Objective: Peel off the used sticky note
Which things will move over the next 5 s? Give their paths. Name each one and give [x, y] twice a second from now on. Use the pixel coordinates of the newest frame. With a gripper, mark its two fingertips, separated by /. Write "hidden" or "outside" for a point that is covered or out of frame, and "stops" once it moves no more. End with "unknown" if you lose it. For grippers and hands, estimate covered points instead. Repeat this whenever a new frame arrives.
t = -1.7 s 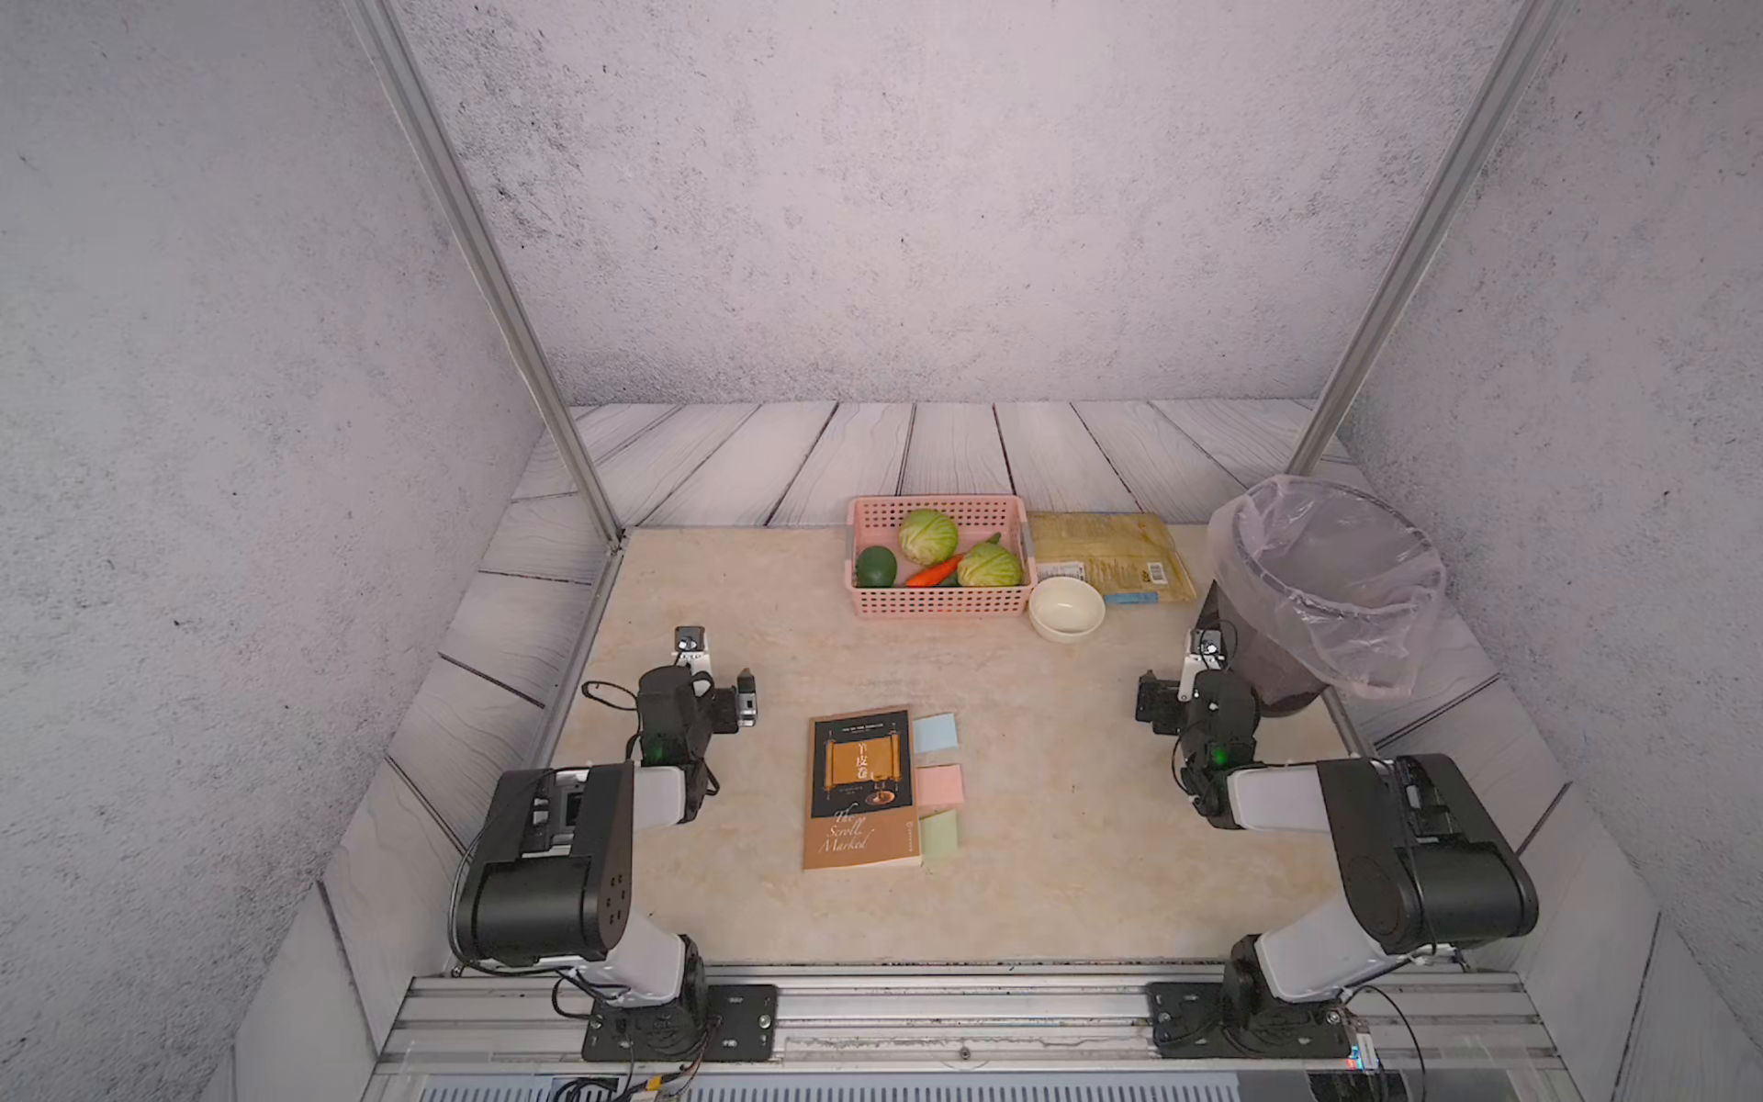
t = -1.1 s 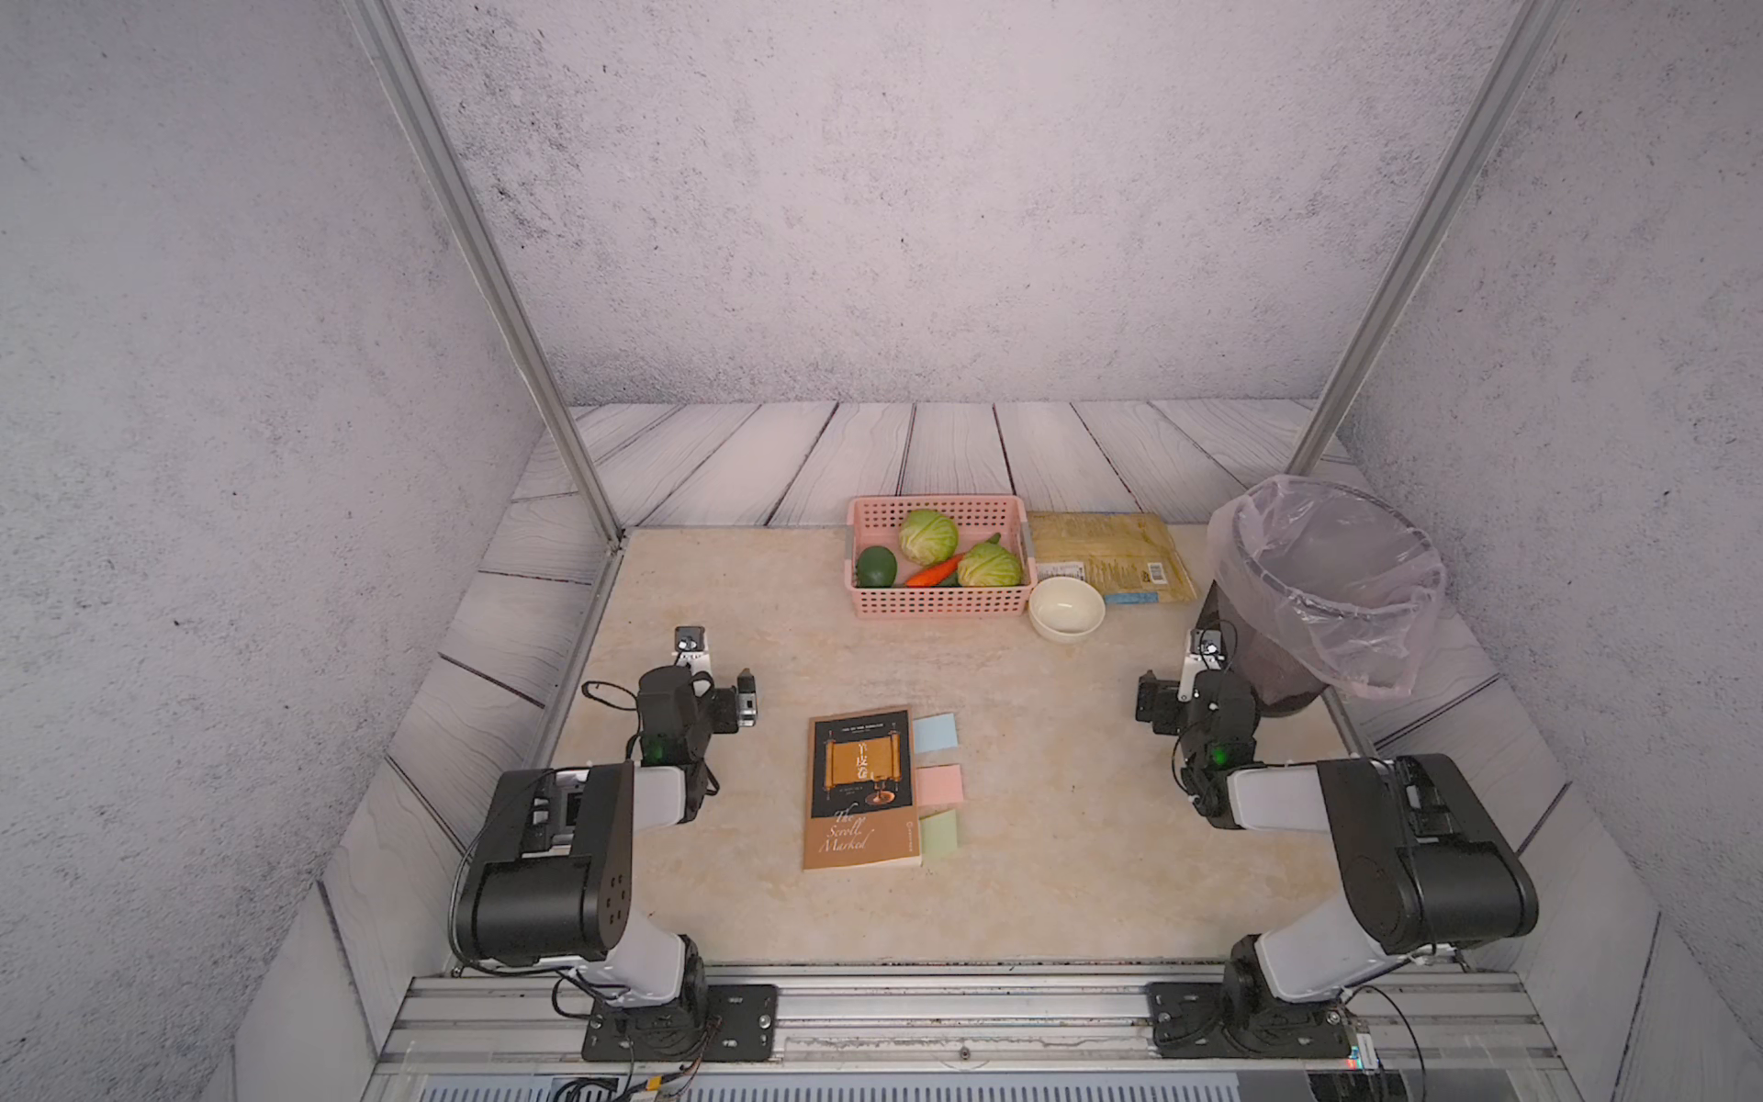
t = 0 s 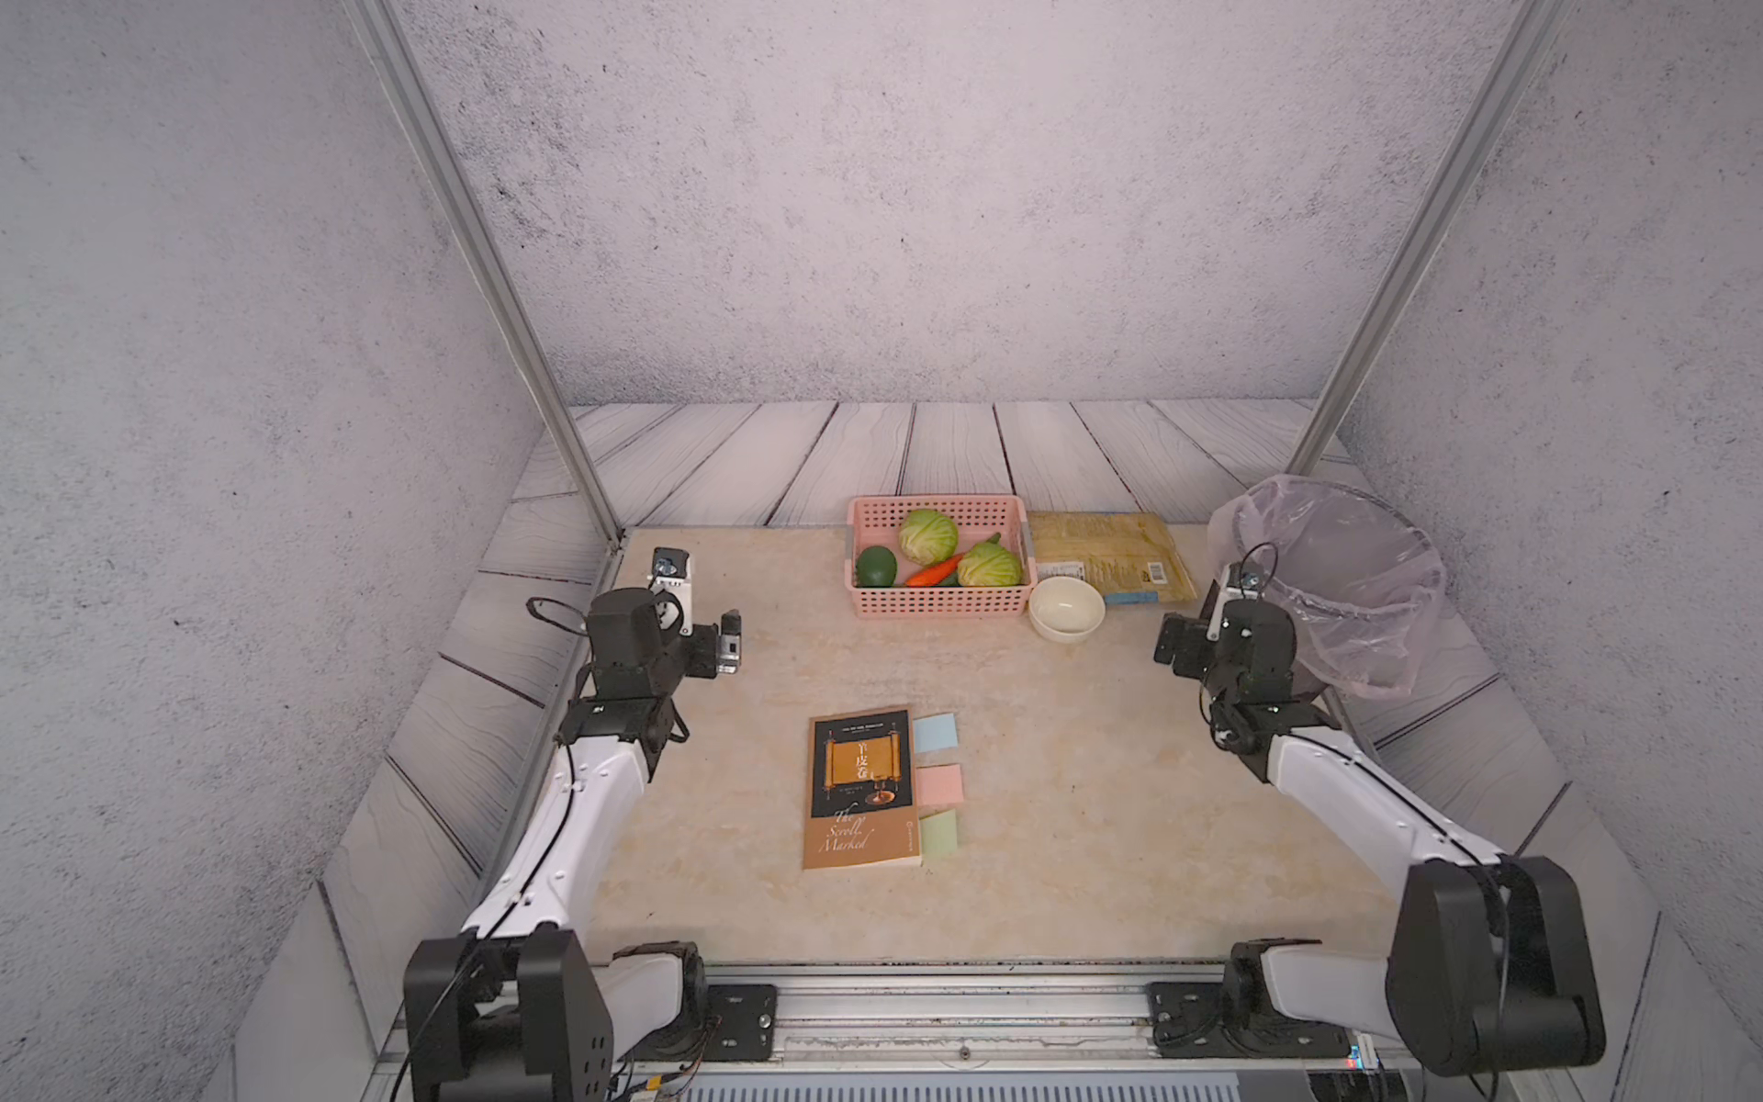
robot's left gripper: [660, 610]/[735, 616] [690, 708]/[760, 727] [705, 732]/[770, 750] stops
robot's right gripper: [1175, 620]/[1249, 634] [1146, 668]/[1209, 698] [979, 806]/[1023, 801] [852, 830]/[890, 818] [853, 844]/[891, 834] [869, 852]/[908, 843] stops

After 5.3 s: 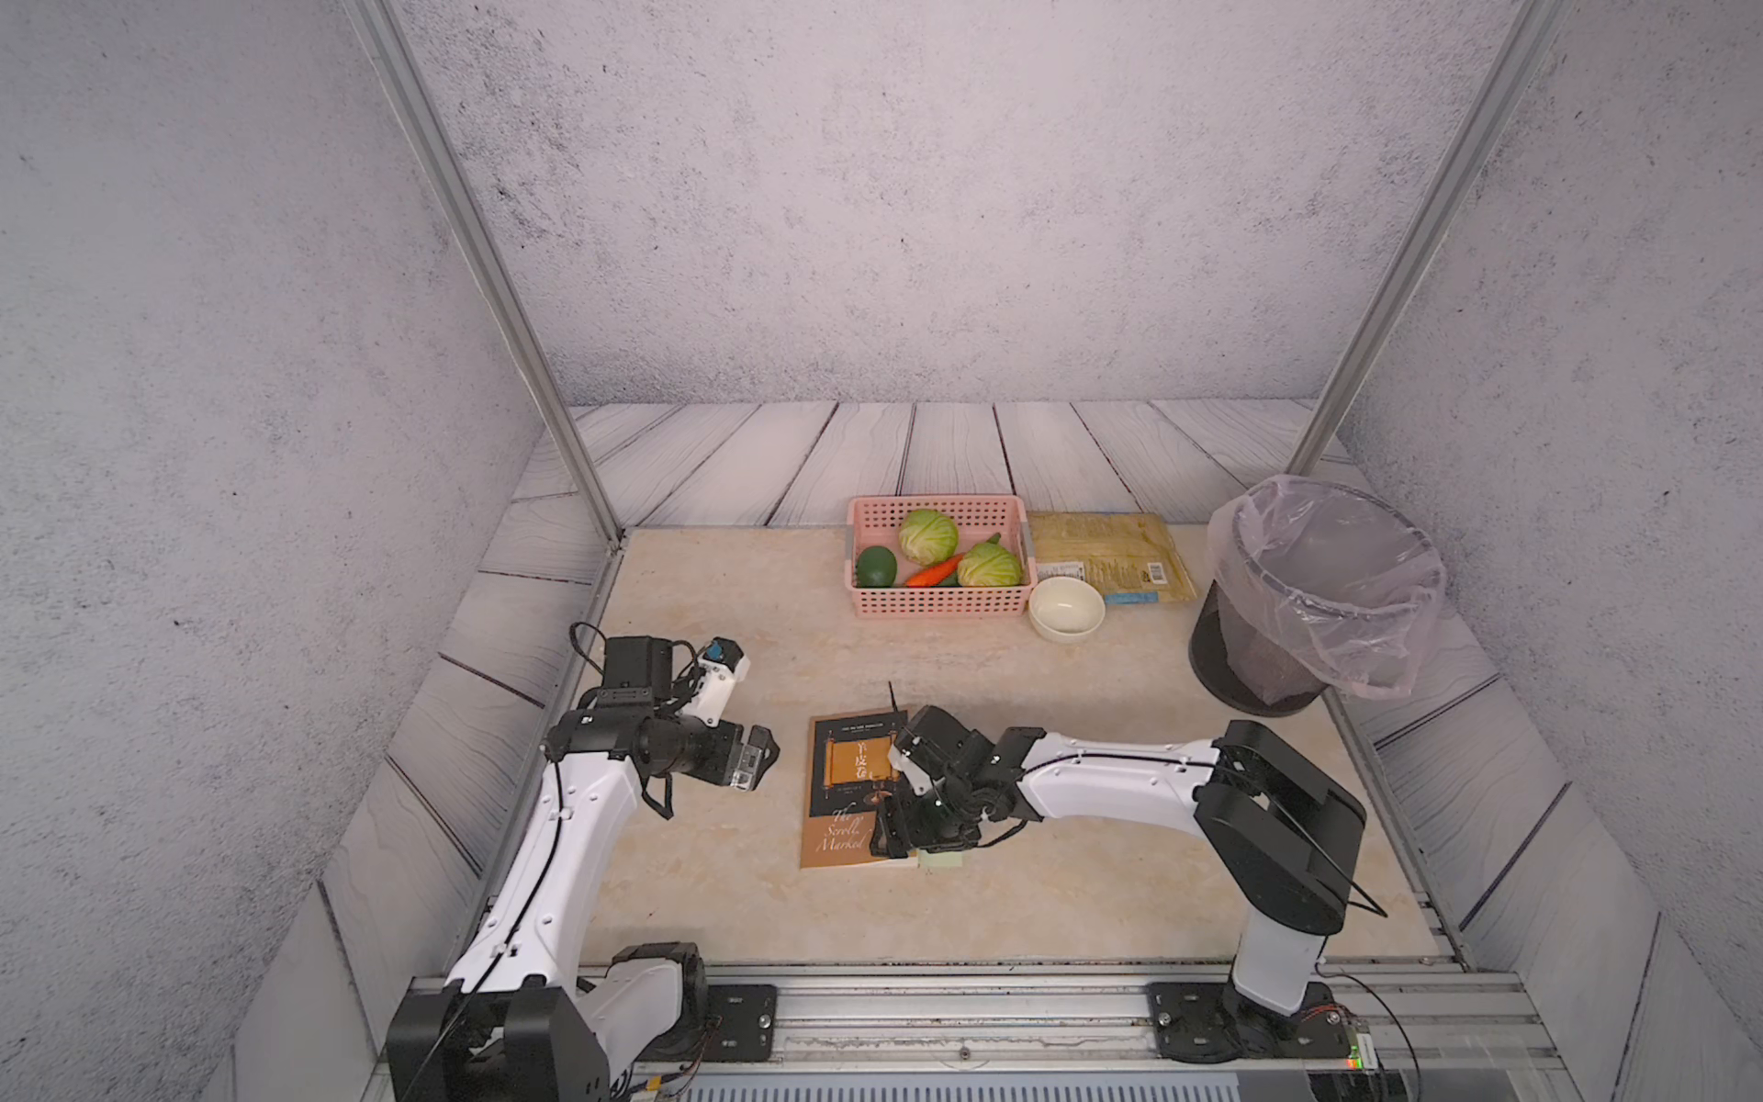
robot's left gripper: [712, 735]/[777, 754] [712, 736]/[777, 754] [712, 736]/[777, 754] [712, 736]/[777, 754] [712, 736]/[776, 754] [717, 728]/[780, 748] [725, 725]/[787, 747] [726, 726]/[788, 750] [740, 706]/[801, 717] [788, 707]/[849, 718] [806, 681]/[875, 690]
robot's right gripper: [873, 850]/[918, 845] [869, 846]/[914, 842] [865, 842]/[910, 838] [860, 835]/[902, 833] [849, 830]/[886, 826] [848, 820]/[879, 816] [881, 830]/[903, 829] [887, 827]/[887, 827] [851, 803]/[851, 803] [851, 814]/[851, 814] [859, 827]/[859, 827]

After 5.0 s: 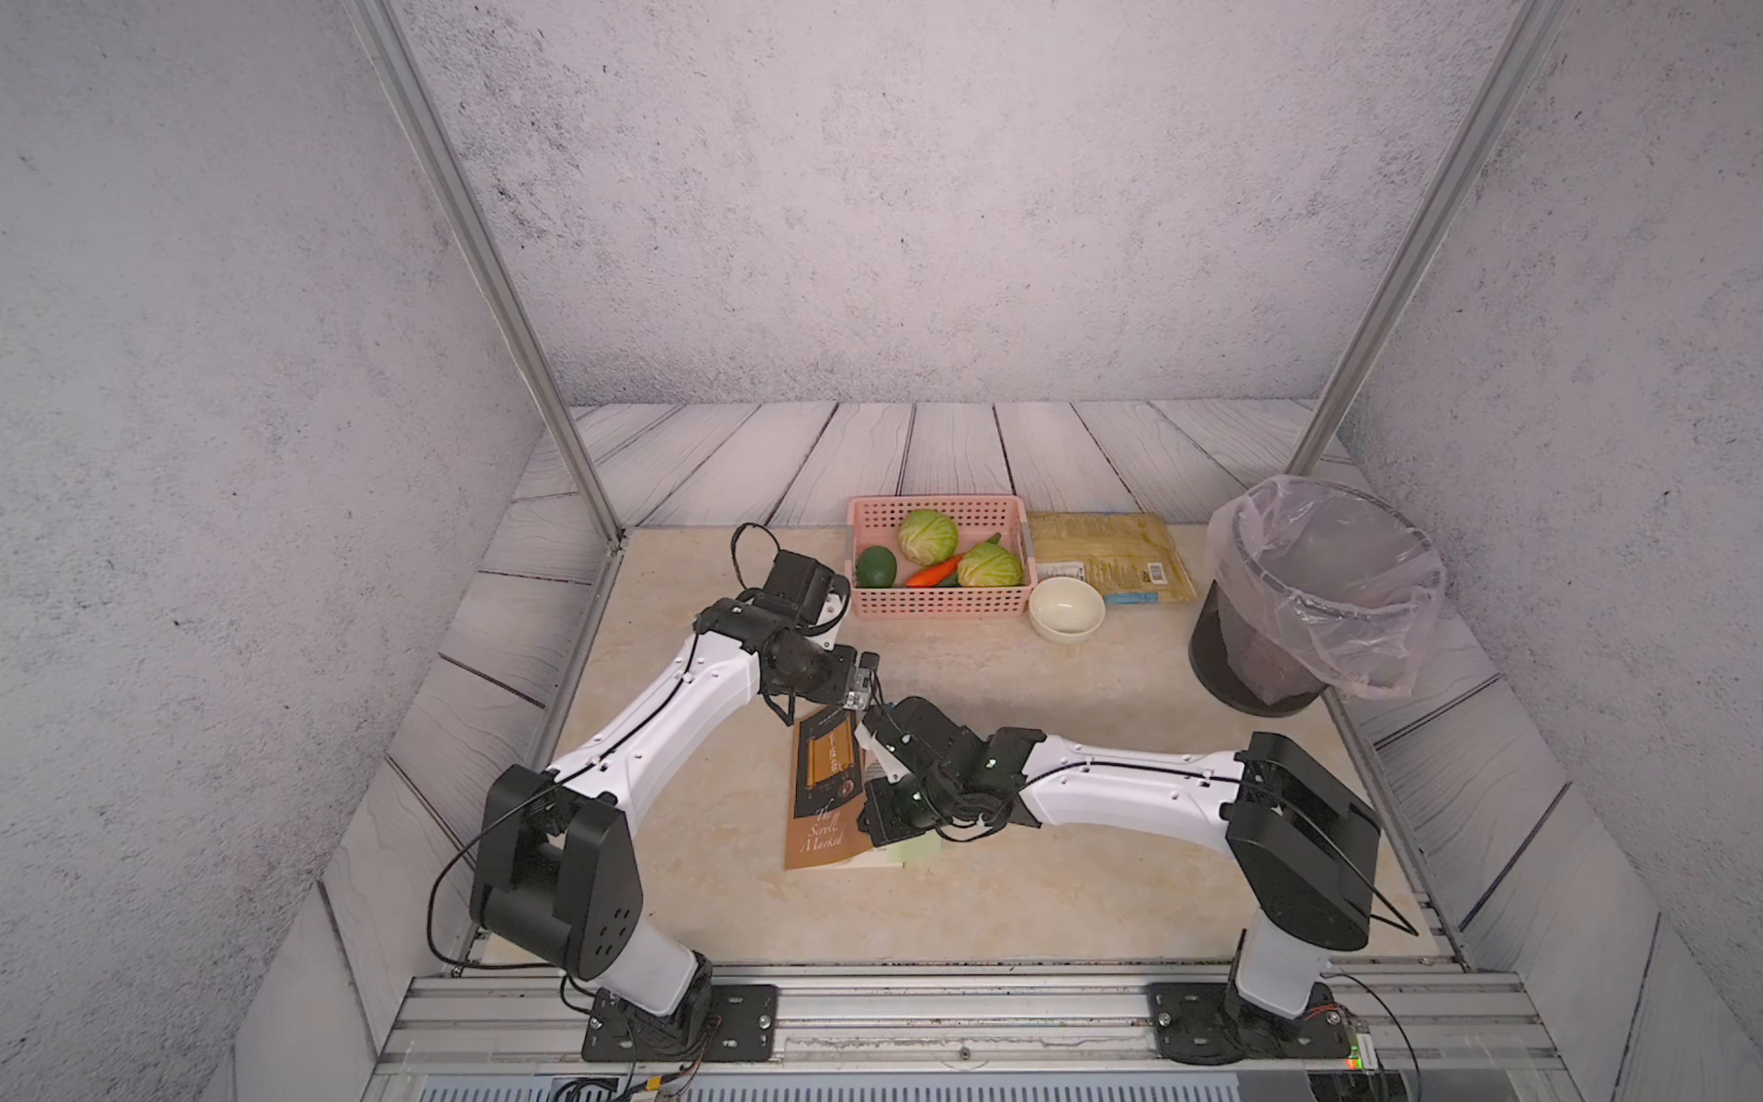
robot's left gripper: [806, 681]/[875, 690] [815, 673]/[883, 682] [824, 665]/[891, 679] [823, 672]/[890, 690] [810, 679]/[878, 691] [804, 686]/[873, 697] [806, 690]/[873, 699] [809, 691]/[877, 702] [812, 685]/[879, 698] [809, 677]/[877, 692] [767, 663]/[837, 673]
robot's right gripper: [859, 827]/[859, 827] [858, 828]/[858, 828] [858, 829]/[858, 829] [860, 831]/[860, 831] [861, 830]/[861, 830] [861, 830]/[861, 830] [863, 828]/[863, 828] [861, 831]/[886, 823] [874, 842]/[907, 834] [866, 831]/[913, 821] [869, 821]/[916, 814]

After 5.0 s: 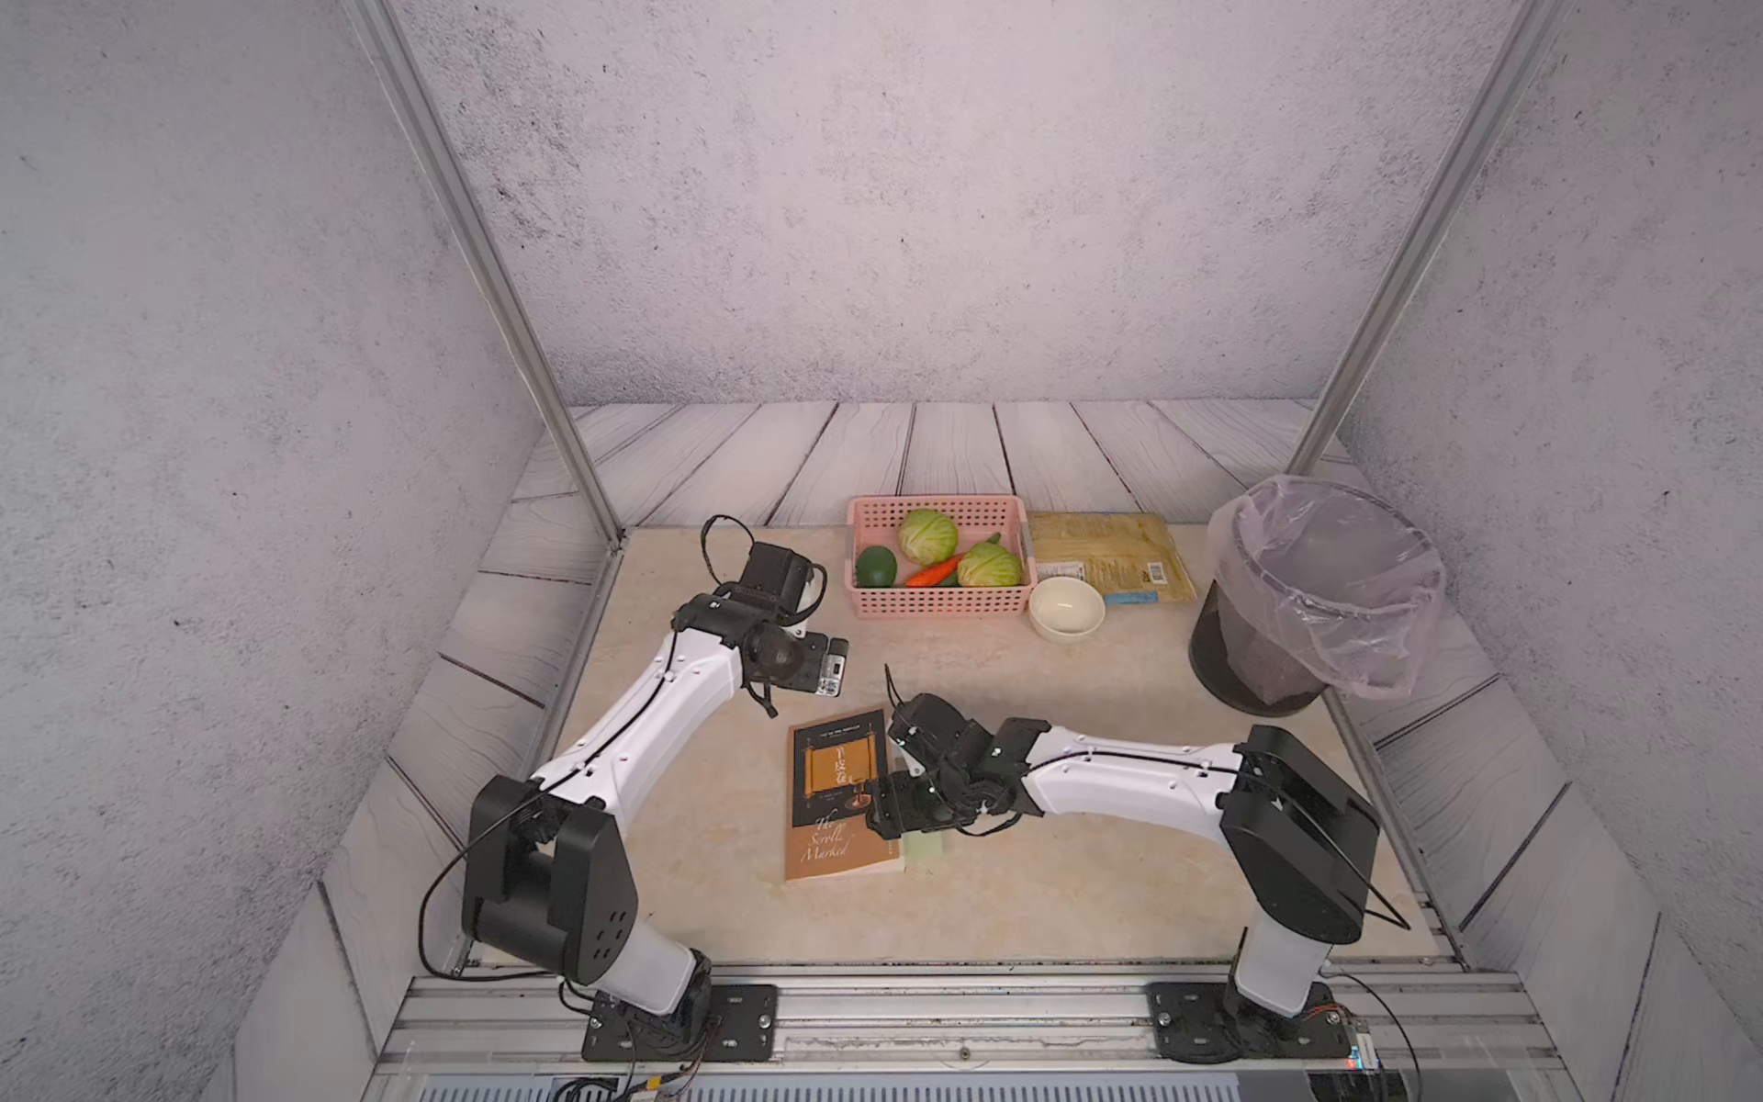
robot's right gripper: [869, 821]/[916, 814] [868, 816]/[916, 810] [867, 850]/[916, 844] [865, 860]/[909, 855] [863, 860]/[905, 857] [858, 857]/[898, 854] [865, 859]/[908, 855] [863, 859]/[905, 855] [860, 856]/[902, 852] [853, 847]/[890, 844] [851, 846]/[885, 843]

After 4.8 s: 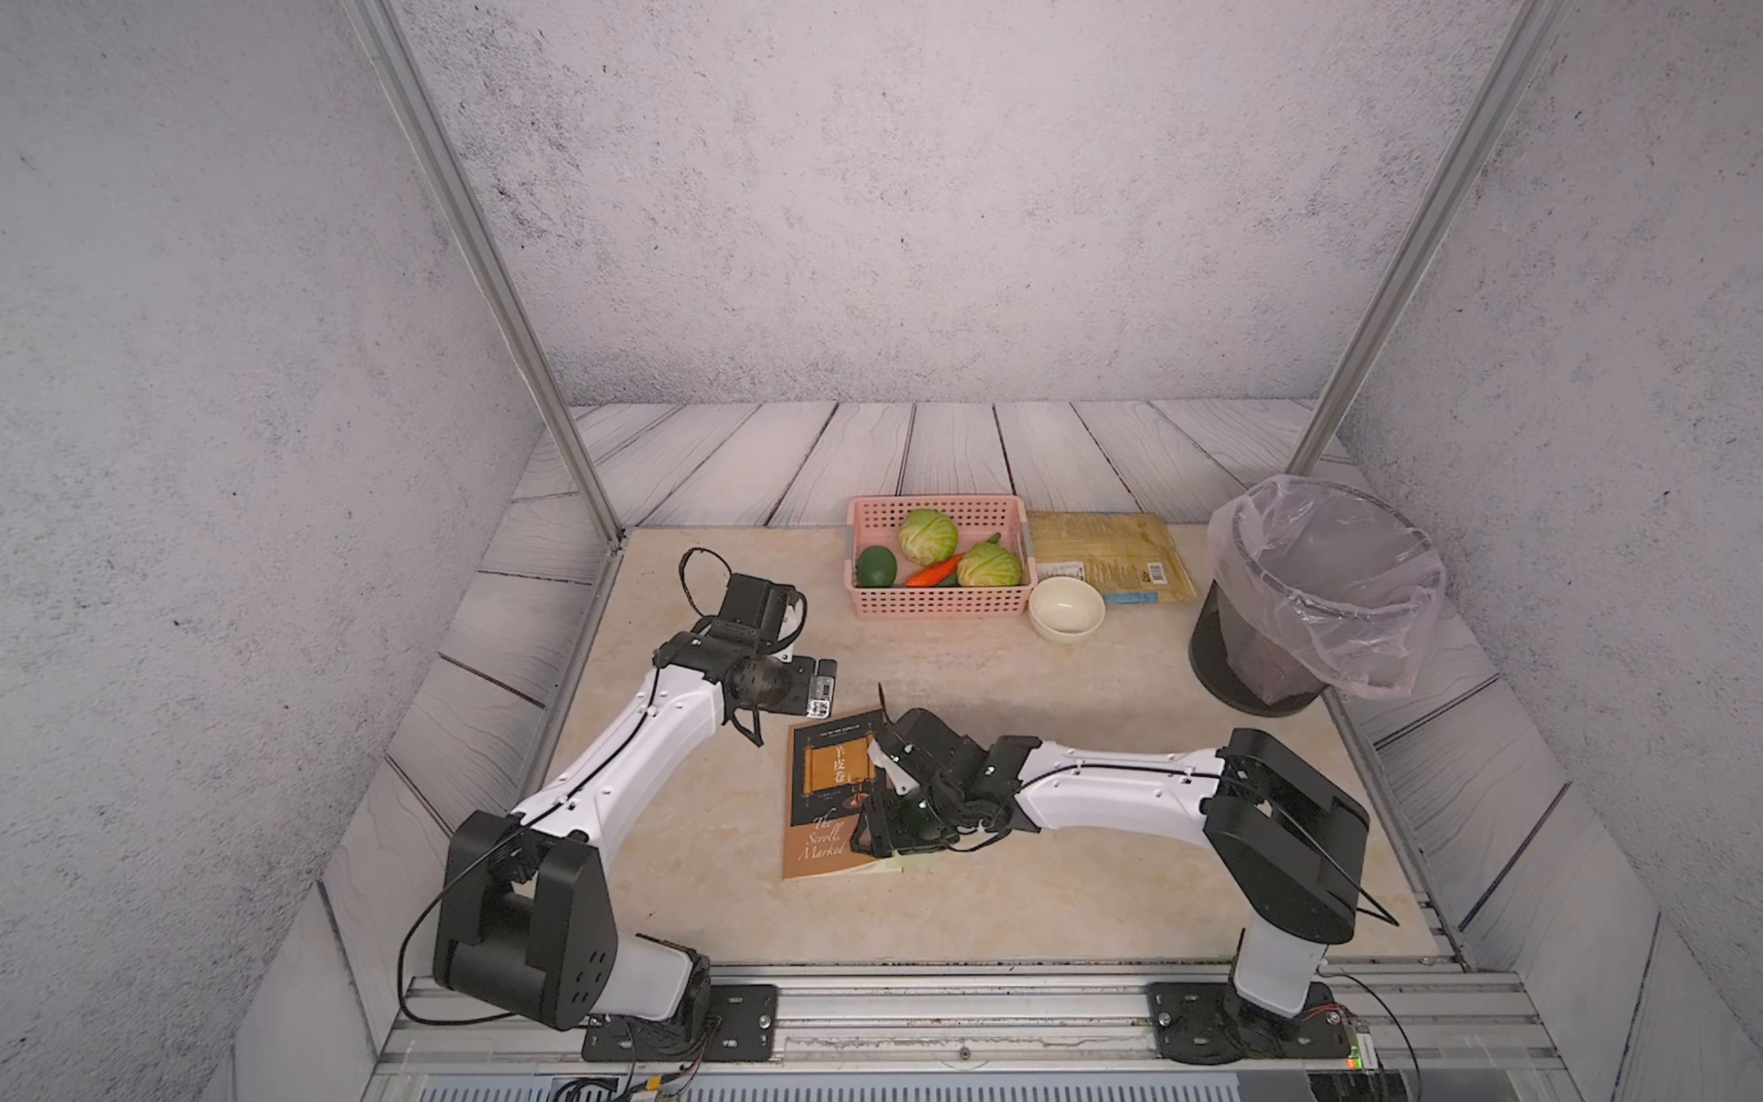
robot's right gripper: [852, 846]/[886, 843] [848, 844]/[886, 839] [867, 824]/[912, 816] [856, 790]/[901, 787] [850, 800]/[895, 798] [855, 804]/[900, 802] [853, 806]/[898, 804] [852, 808]/[895, 806] [847, 802]/[890, 801] [840, 791]/[880, 790] [841, 792]/[875, 791]

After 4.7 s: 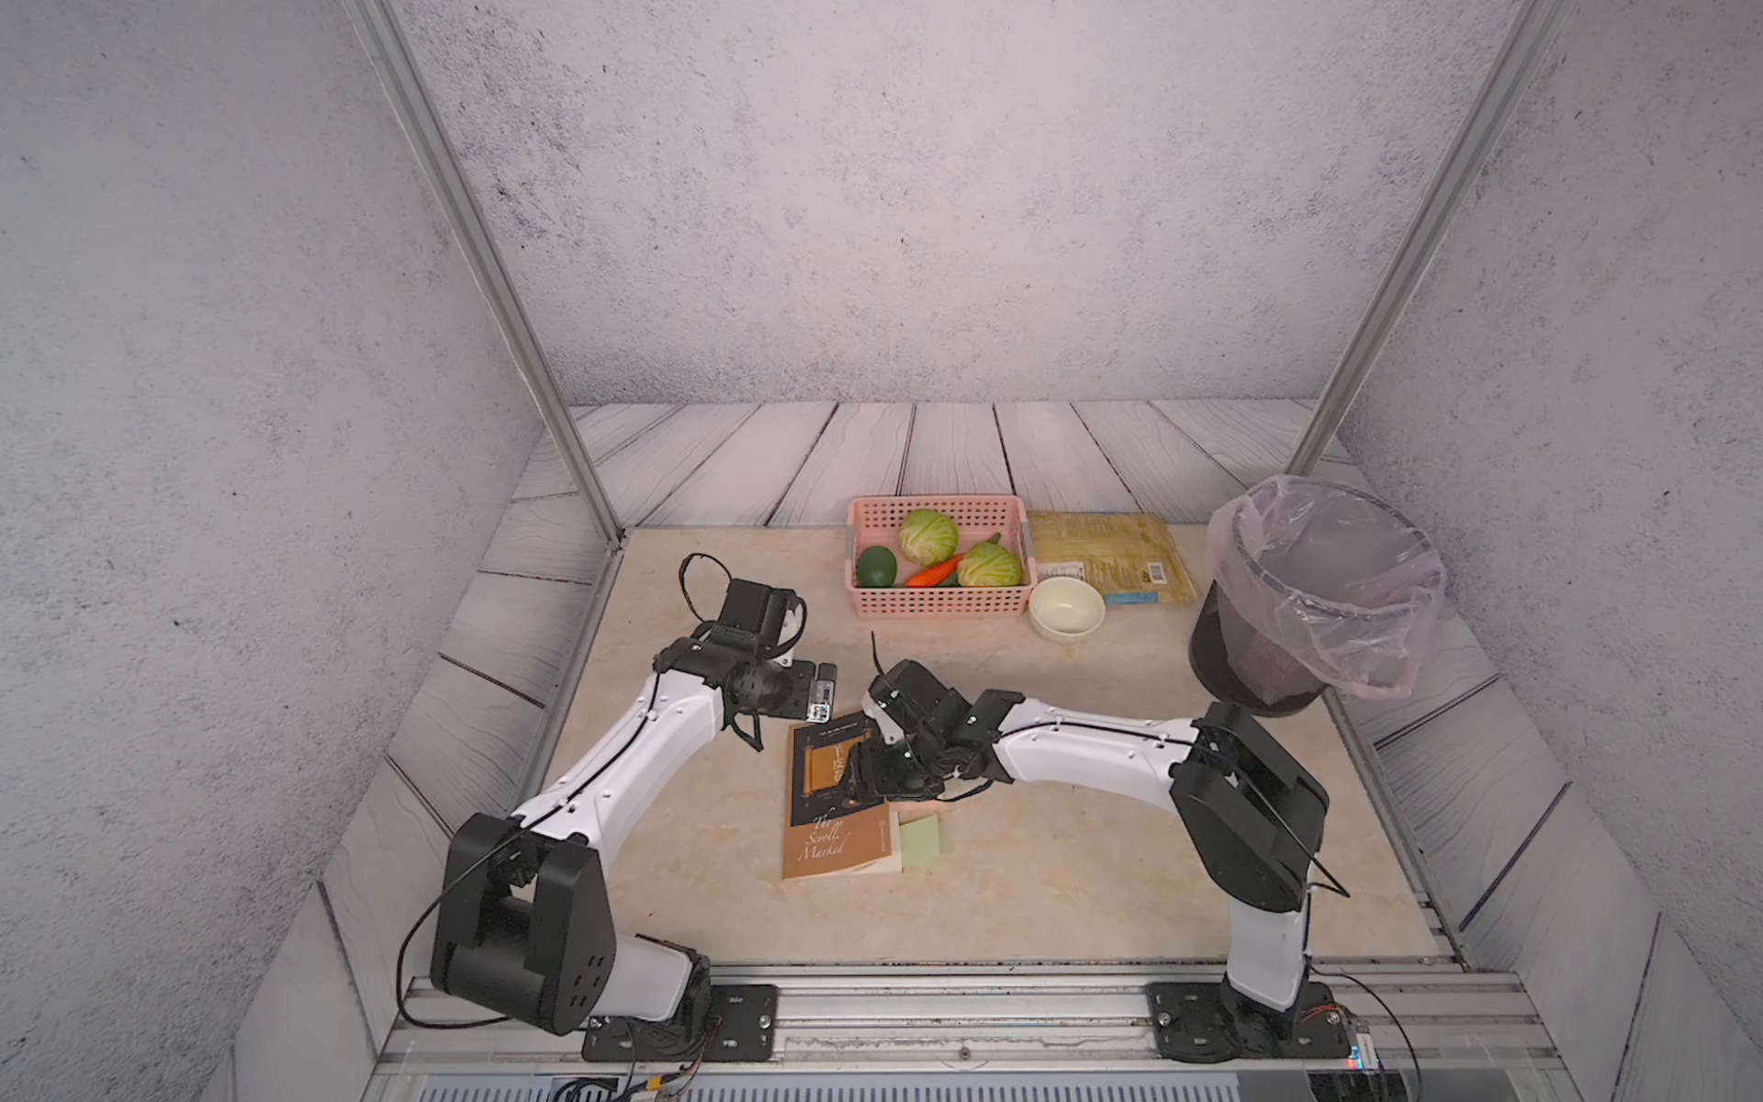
robot's left gripper: [761, 690]/[830, 695] [760, 690]/[829, 695] [758, 689]/[828, 696] [767, 687]/[836, 694] [768, 683]/[837, 689] [769, 687]/[838, 690] [770, 681]/[839, 679] [780, 665]/[847, 658] [791, 653]/[856, 645] [807, 659]/[872, 655] [809, 686]/[874, 682]
robot's right gripper: [839, 791]/[878, 791] [847, 793]/[869, 792] [831, 790]/[854, 788] [815, 789]/[847, 785] [809, 783]/[843, 779] [808, 783]/[843, 777] [816, 795]/[850, 787] [807, 811]/[839, 800] stops

